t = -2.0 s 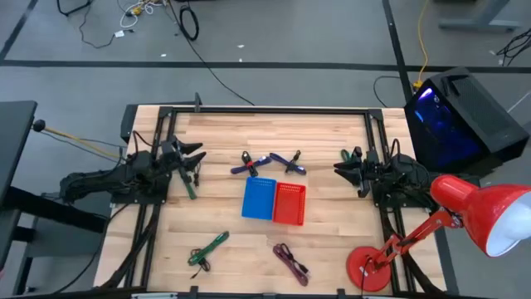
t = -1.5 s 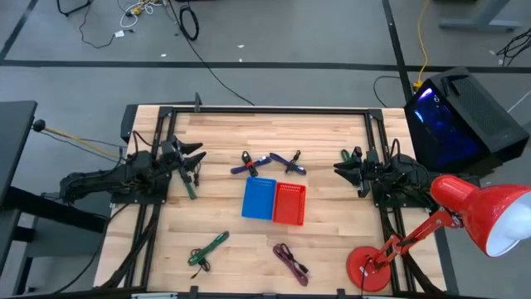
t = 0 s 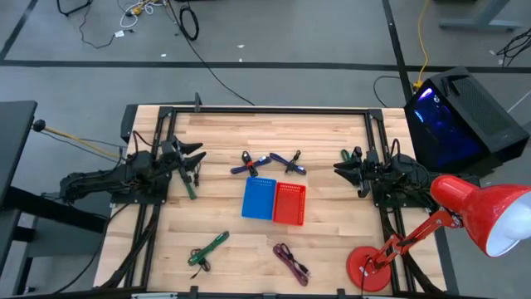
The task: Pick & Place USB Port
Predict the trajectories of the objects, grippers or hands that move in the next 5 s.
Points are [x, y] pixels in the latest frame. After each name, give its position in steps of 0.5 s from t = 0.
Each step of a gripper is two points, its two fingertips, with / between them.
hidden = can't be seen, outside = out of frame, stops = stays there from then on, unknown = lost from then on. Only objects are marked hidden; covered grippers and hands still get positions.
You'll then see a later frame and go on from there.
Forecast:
robot's right gripper: [335, 170]/[334, 165] [335, 163]/[335, 158] [372, 119]/[374, 118] [345, 137]/[347, 132] [320, 115]/[323, 108] [355, 153]/[358, 148] [359, 174]/[363, 168] [352, 177]/[357, 169] [352, 177]/[356, 169] [355, 174]/[359, 167] [357, 176]/[360, 169]

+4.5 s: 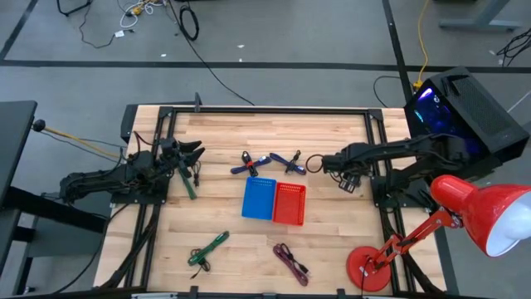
black USB cable: [359, 173] [359, 173] [357, 169] [342, 162] [295, 157] [257, 179] [255, 185] [255, 188] [254, 184] stops
robot's left gripper: [202, 143]/[205, 149] [202, 143]/[205, 149] [202, 143]/[205, 149] [203, 144]/[205, 150] [208, 162]/[206, 169] [218, 168]/[215, 177] [249, 174]/[248, 185] [256, 174]/[254, 186] [255, 180]/[253, 191] [255, 180]/[255, 183] [251, 181]/[252, 183]
robot's right gripper: [355, 174]/[359, 167] [357, 176]/[360, 169] [361, 173]/[361, 173] [344, 154]/[344, 154] [298, 154]/[298, 154] [263, 175]/[263, 175] [256, 185]/[256, 185] [260, 189]/[260, 189] [257, 180]/[257, 180] [256, 178]/[256, 178] [262, 160]/[262, 158]

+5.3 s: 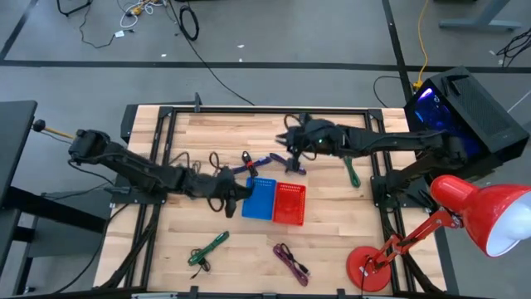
black USB cable: [251, 189] [261, 194] stops
robot's left gripper: [251, 192]/[252, 194] [264, 195]/[266, 196] [263, 196]/[264, 197] [262, 195]/[264, 198] [265, 194]/[268, 197] [264, 189]/[271, 195] [240, 160]/[246, 167] [188, 164]/[197, 167] [194, 168]/[202, 170] [193, 174]/[201, 175] [198, 176]/[199, 176]
robot's right gripper: [277, 139]/[278, 135] [287, 131]/[288, 128] [289, 132]/[291, 129] [289, 132]/[291, 129] [289, 132]/[291, 129] [290, 132]/[291, 129] [301, 140]/[302, 136] [299, 151]/[300, 147] [298, 155]/[299, 152] stops

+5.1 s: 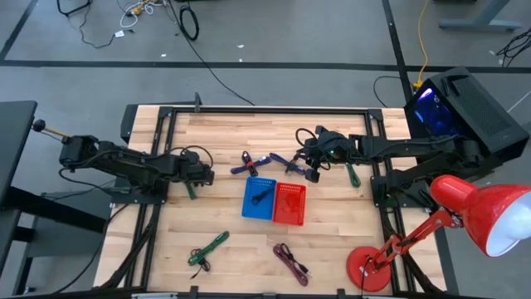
black USB cable: [197, 174] [226, 154] [245, 179] [254, 188] [257, 191] [258, 196] stops
green bundled cable: [351, 168] [351, 168] [351, 168] [351, 168] [351, 168] [351, 168] [351, 168] [351, 168] [351, 168] [348, 170] [336, 168]
robot's left gripper: [198, 176]/[199, 176] [228, 155]/[229, 157] [248, 182]/[249, 184] [258, 185]/[259, 186] [259, 190]/[260, 191] [258, 194]/[262, 197] [260, 186]/[265, 193] [262, 176]/[266, 185] stops
robot's right gripper: [297, 155]/[297, 152] [298, 151]/[299, 147] [298, 147]/[299, 143] [296, 145]/[297, 142] [296, 145]/[297, 142] [296, 145]/[297, 142] [298, 146]/[299, 143] [332, 158]/[334, 155] [348, 178]/[356, 171] [347, 181]/[356, 173] [349, 176]/[349, 175]

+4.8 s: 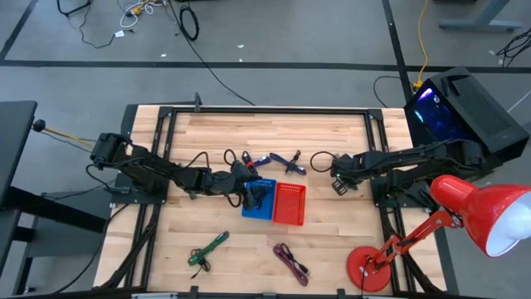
green bundled cable: [346, 172] [320, 163] [288, 175] [292, 188] [295, 198] [292, 198] [290, 198] [286, 199] [284, 201] stops
robot's right gripper: [349, 179]/[351, 177] [324, 168]/[324, 168] [293, 185]/[293, 185] [303, 200]/[303, 200] [291, 207]/[291, 207] [291, 205]/[291, 205] [287, 205]/[287, 205] [285, 208]/[286, 207] [284, 208]/[287, 205] [280, 202]/[282, 198] [300, 179]/[303, 175]

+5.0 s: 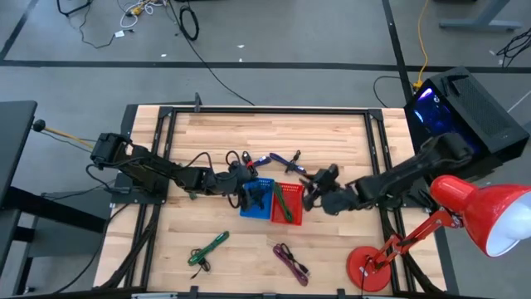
black USB cable: [295, 259] [295, 259] [295, 259] [295, 259] [295, 259] [294, 259] [292, 260] [290, 261] [290, 261] [289, 253] [289, 240]
robot's right gripper: [300, 179]/[303, 175] [310, 207]/[313, 203] [307, 247]/[309, 243] [299, 263]/[300, 259] [295, 263]/[297, 259] [292, 260]/[294, 256] [292, 260]/[293, 256] [289, 262]/[291, 258] [290, 261]/[291, 260] [289, 255]/[289, 255] [291, 240]/[291, 240]

